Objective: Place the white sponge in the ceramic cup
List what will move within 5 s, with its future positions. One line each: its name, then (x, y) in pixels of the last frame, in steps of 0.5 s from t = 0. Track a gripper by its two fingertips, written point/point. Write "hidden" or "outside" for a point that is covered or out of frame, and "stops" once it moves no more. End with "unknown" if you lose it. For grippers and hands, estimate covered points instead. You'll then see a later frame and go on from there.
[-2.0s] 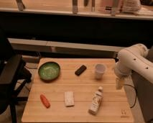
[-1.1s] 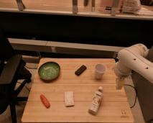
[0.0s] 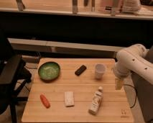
robot's right gripper: (117, 89)/(112, 71) (109, 90)/(103, 72) (103, 89)/(96, 72) (101, 90)/(92, 74) (96, 89)/(86, 75) (93, 90)/(81, 76) (91, 90)/(79, 77) (88, 90)/(75, 79) (87, 92)/(72, 82) (85, 93)/(70, 84) (83, 95)/(68, 87)

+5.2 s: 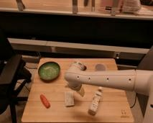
robot's right gripper: (82, 96)/(67, 88) (80, 98)/(65, 91) (79, 101)/(64, 94) (79, 102)/(64, 95) (78, 102)/(63, 96) (78, 102)/(63, 96) (78, 102)/(63, 96) (78, 102)/(63, 96) (78, 102)/(64, 96) (77, 102)/(65, 97) (76, 99)/(68, 95)

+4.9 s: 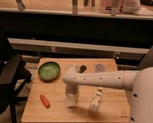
robot's right gripper: (77, 100)/(67, 96) (73, 98)/(71, 97) (75, 95)/(72, 93) (76, 93)/(72, 92) (80, 95)/(67, 89) (81, 95)/(66, 89) (81, 96)/(66, 90) (81, 100)/(66, 94) (80, 101)/(65, 95) (80, 101)/(65, 95) (79, 102)/(64, 96)

